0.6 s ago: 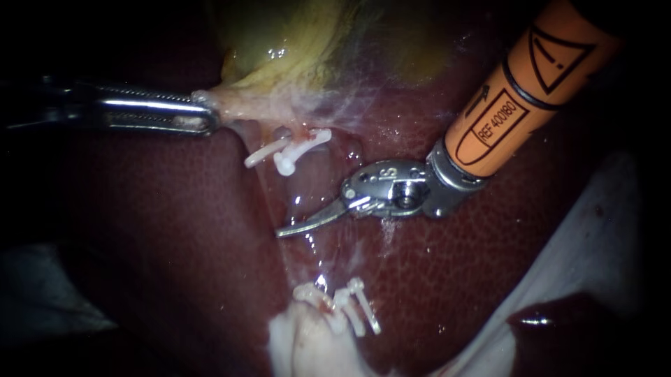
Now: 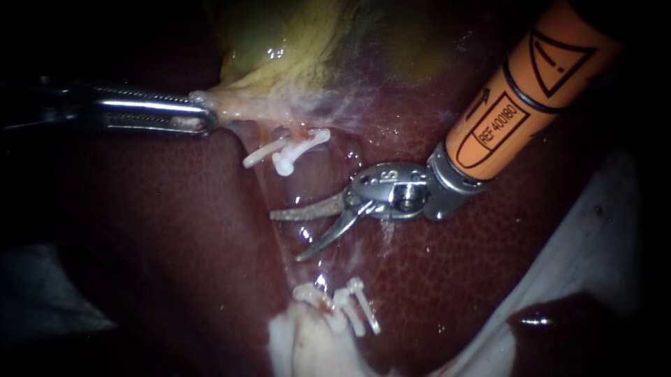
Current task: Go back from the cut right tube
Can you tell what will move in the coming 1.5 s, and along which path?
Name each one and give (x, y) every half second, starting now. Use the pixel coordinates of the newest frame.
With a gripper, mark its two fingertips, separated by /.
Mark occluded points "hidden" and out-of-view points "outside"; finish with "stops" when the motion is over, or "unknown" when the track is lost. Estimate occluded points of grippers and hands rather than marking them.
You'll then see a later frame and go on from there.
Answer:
left grasping forceps: (211, 106)/(213, 126) (209, 104)/(212, 124) (208, 103)/(210, 123) (226, 113)/(229, 132)
right surgical scissors: (270, 215)/(297, 260) (326, 203)/(340, 253) (381, 191)/(384, 247) (407, 185)/(406, 243)

